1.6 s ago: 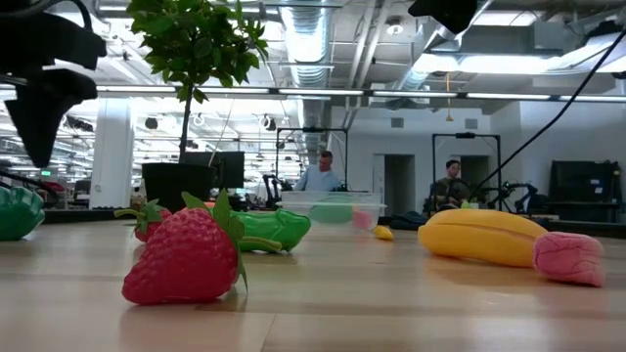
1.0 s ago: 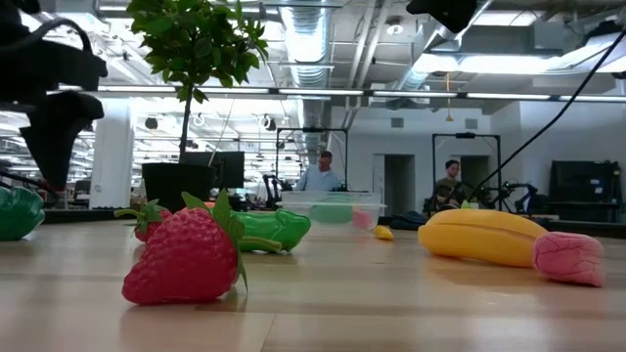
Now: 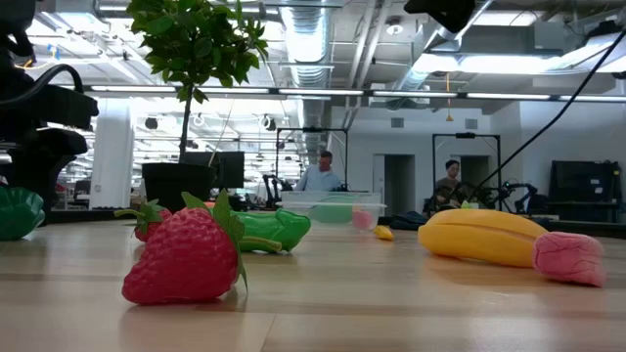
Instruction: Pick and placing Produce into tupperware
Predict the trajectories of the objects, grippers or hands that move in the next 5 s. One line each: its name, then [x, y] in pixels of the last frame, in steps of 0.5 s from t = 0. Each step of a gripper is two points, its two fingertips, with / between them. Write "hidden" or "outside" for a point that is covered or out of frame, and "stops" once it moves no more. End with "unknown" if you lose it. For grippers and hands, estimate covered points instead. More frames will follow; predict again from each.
dark green toy bell pepper: [14, 213] [28, 207] [43, 201] [96, 161] [198, 98] [258, 72] [288, 105] [308, 137] [318, 160] [314, 166] [308, 183]
robot's left gripper: [44, 229]/outside [36, 232]/outside [60, 221]/[18, 231] [114, 182]/[92, 184] [208, 121]/[209, 113] [266, 94]/[280, 80] [294, 129]/[313, 118] [318, 160]/[341, 153] [307, 178]/[329, 174] [304, 179]/[325, 176] [301, 179]/[326, 177]
robot's right gripper: outside/[408, 9] outside/[408, 9] outside/[408, 9] outside/[410, 7] outside outside outside stops

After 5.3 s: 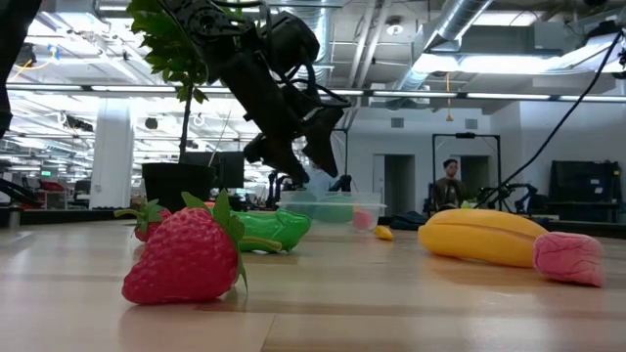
robot's left gripper: [309, 180]/[334, 174] [317, 168]/[336, 149] [230, 175]/[232, 155] [149, 181]/[131, 166] [122, 144]/[103, 143] [108, 124]/[110, 113] [119, 119]/[122, 109] [117, 121]/[120, 112] stops
robot's right gripper: outside outside/[542, 19] outside/[529, 9] [510, 36]/[524, 59] [491, 97]/[513, 109] [487, 127]/[517, 136] [458, 156]/[492, 169] [457, 177]/[491, 185] [457, 209]/[492, 214] [455, 212]/[490, 216] [455, 214]/[490, 218]

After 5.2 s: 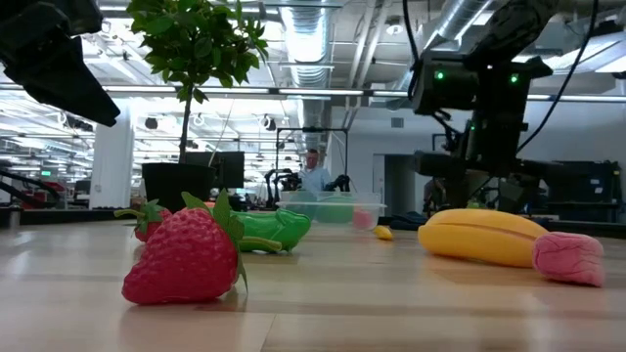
light green toy vegetable: [475, 216] [471, 215] [471, 215] [460, 216] stops
robot's left gripper: [115, 123]/[118, 115] [114, 124]/[116, 116] [114, 124]/[116, 116] [113, 124]/[116, 116] [116, 122]/[119, 114] [114, 124]/[126, 108] [121, 117]/[139, 93] [126, 112]/[144, 88] stops
robot's right gripper: [458, 230]/[494, 233] [449, 221]/[484, 226] [449, 221]/[483, 225] [431, 219]/[466, 229] [447, 142]/[467, 163] [499, 175]/[485, 179] [480, 177]/[459, 173] [487, 206]/[463, 201] [472, 220]/[449, 214] [469, 219]/[452, 214] [466, 218]/[453, 214]

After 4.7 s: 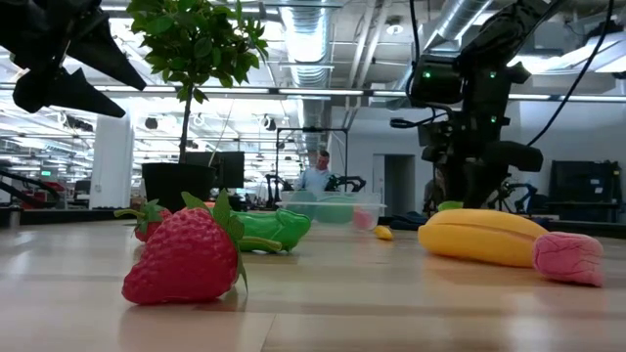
light green toy vegetable: [458, 216] [460, 216] [463, 216] [464, 216] [463, 214] [448, 196] [395, 144] [357, 101] [350, 153] [349, 198] [344, 209]
robot's right gripper: [466, 218]/[453, 214] [466, 218]/[454, 215] [468, 219]/[455, 215] [467, 219]/[455, 215] [466, 218]/[456, 215] [451, 202]/[442, 200] [387, 133]/[384, 134] [349, 90]/[350, 92] [340, 81]/[343, 85] [342, 103]/[345, 106] [343, 106]/[346, 109]

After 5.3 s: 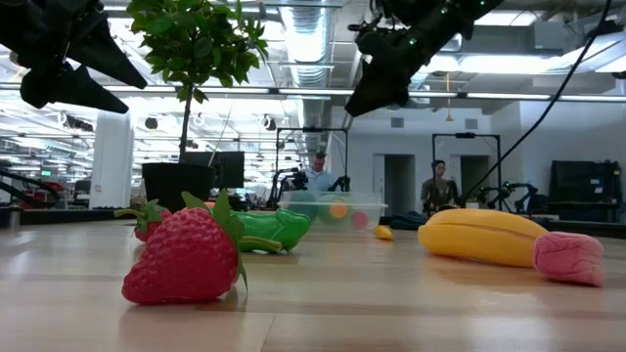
red-orange toy pepper: [202, 215] [202, 215] [202, 215] [202, 215] [202, 215] [202, 215] [202, 215] [199, 216] [198, 217] [199, 218] [214, 211]
robot's left gripper: [128, 109]/[145, 87] [133, 104]/[143, 81] [134, 103]/[147, 79] [127, 114]/[141, 89] [154, 162]/[182, 139] [182, 183]/[212, 165] [194, 209]/[224, 200] [202, 228]/[231, 222] [207, 225]/[229, 221] [210, 223]/[227, 221] [216, 221]/[233, 218]
robot's right gripper: [347, 110]/[350, 114] [390, 126]/[392, 132] [500, 131]/[498, 138] [607, 116]/[599, 123] [601, 90]/[604, 99] outside outside stops

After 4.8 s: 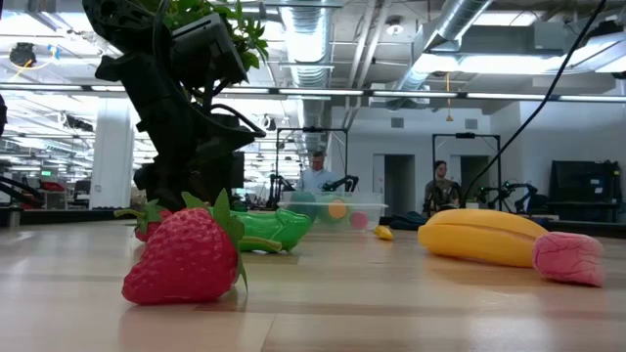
red-orange toy pepper: [202, 218] [233, 200] [280, 158] [327, 116] [330, 140] [327, 162] [325, 180] [323, 197] [322, 205] stops
robot's left gripper: [212, 223]/[229, 220] [240, 207]/[258, 200] [304, 145]/[320, 131] [329, 120]/[343, 104] [331, 140]/[345, 127] [324, 163]/[340, 154] [311, 174]/[327, 166] [315, 172]/[334, 161] [331, 132]/[333, 100] [235, 163]/[225, 133] [185, 135]/[177, 110]
robot's right gripper: outside outside outside outside outside outside outside outside [601, 65]/[602, 82] [551, 88]/[548, 107] [529, 127]/[535, 159]

